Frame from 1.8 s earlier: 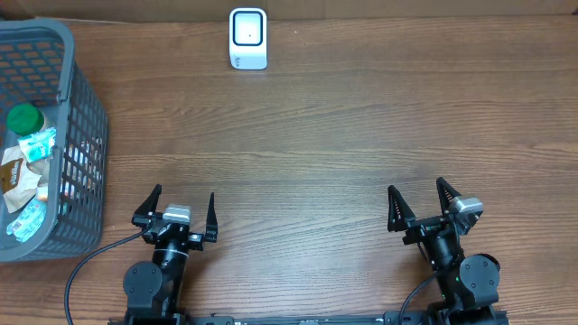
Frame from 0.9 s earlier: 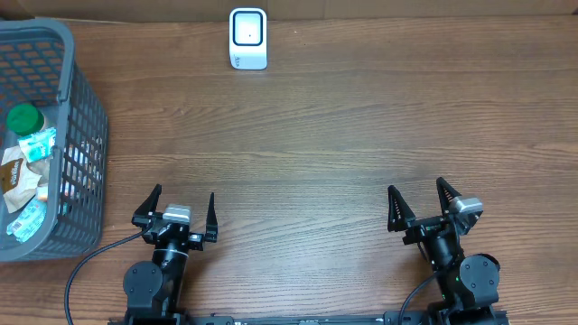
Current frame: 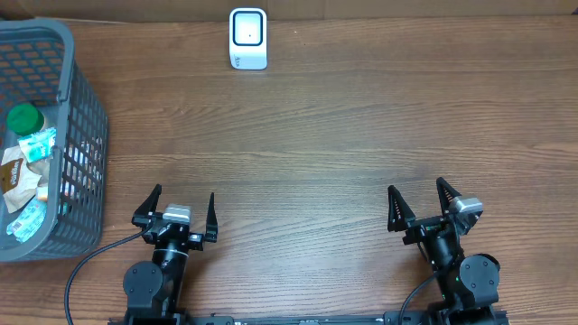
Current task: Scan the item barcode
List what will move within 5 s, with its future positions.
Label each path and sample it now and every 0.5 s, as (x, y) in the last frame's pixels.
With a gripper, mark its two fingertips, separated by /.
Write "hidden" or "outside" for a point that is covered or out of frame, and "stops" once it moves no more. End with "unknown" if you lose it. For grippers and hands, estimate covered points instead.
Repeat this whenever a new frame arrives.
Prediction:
robot's left gripper: (161, 186)/(210, 194) (161, 186)/(210, 194) (161, 186)/(210, 194) (157, 186)/(207, 192) (148, 178)/(201, 183) (135, 127)/(193, 133) (132, 101)/(186, 100) outside (16, 210)/(35, 163) (48, 218)/(63, 177) (61, 200)/(62, 198)

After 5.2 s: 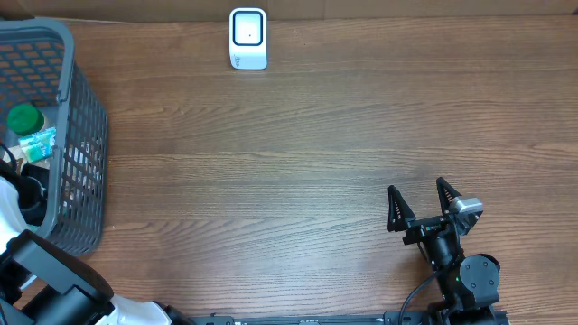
orange tissue packet: hidden (32, 110) (185, 116) (261, 151) (317, 158) (330, 156) stops
robot's left gripper: (58, 198)/(58, 196) (20, 97)/(22, 95) (193, 113)/(197, 112) (265, 145)/(269, 145) (298, 150)/(319, 146) (260, 141)/(280, 135) (113, 100)/(141, 80) outside/(9, 97) (9, 139)/(47, 114) (17, 158)/(56, 134) (40, 149)/(41, 148)

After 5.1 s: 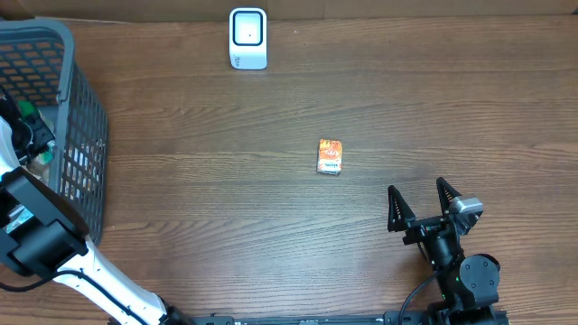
small teal tissue packet: (42, 150) (42, 103) (131, 66) (289, 116) (307, 144) stops
robot's left gripper: (41, 150)/(42, 150) (29, 109)/(31, 108) (143, 71)/(144, 70) (295, 123)/(296, 122) (290, 151)/(315, 136) (296, 129)/(324, 115) (127, 77)/(165, 52) outside outside/(25, 106) outside/(41, 104) (8, 128)/(49, 109)

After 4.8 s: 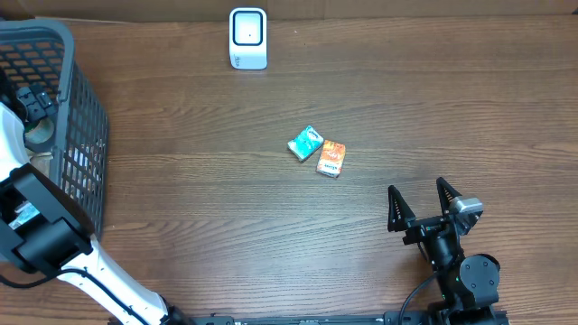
jar with green lid: (28, 122) (31, 121) (32, 118) hidden (147, 86) (193, 108) (246, 133) (259, 138) stops
robot's left gripper: outside/(42, 104) (16, 130)/(51, 113) (19, 126)/(46, 113) outside (64, 72)/(98, 58) (194, 109)/(224, 110) (234, 129)/(259, 132) (247, 131)/(272, 136) (241, 133)/(279, 139) (239, 118)/(280, 124) (227, 73)/(277, 79)

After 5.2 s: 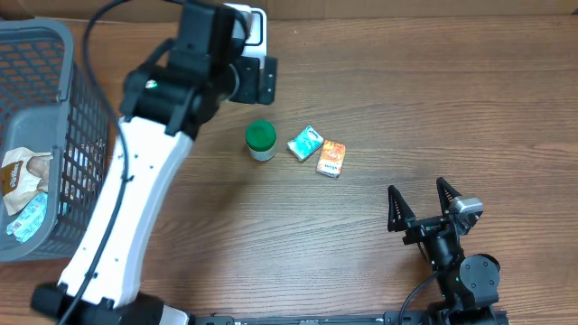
beige and brown snack pouch: (41, 176) (41, 176) (41, 176) (41, 176) (41, 176) (41, 176) (41, 176) (41, 176) (40, 172) (40, 171) (71, 155)
robot's left gripper: (213, 66)/(265, 71) (48, 83)/(108, 57) outside/(13, 111) outside/(23, 153) (22, 218)/(46, 182) (19, 217)/(45, 179) (22, 215)/(48, 179) (31, 206)/(55, 173) (41, 189)/(47, 181) (37, 178)/(37, 178) outside

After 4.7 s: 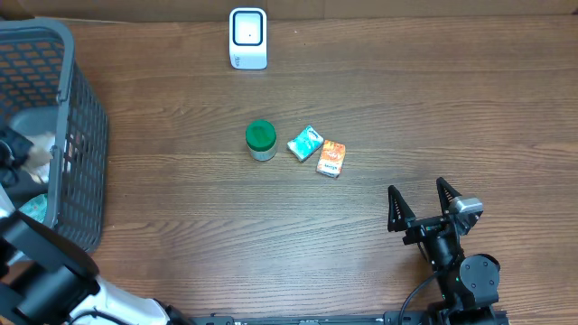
beige and brown snack pouch: (38, 158) (94, 153) (150, 148) (189, 161) (211, 169) (228, 166) stops
robot's left gripper: (17, 154)/(17, 154) outside (113, 108)/(114, 108) (175, 154)/(175, 154) (205, 159)/(205, 159) (208, 157)/(237, 169) (194, 132)/(233, 140) (164, 80)/(205, 79) (37, 81)/(68, 56) outside outside/(1, 179)

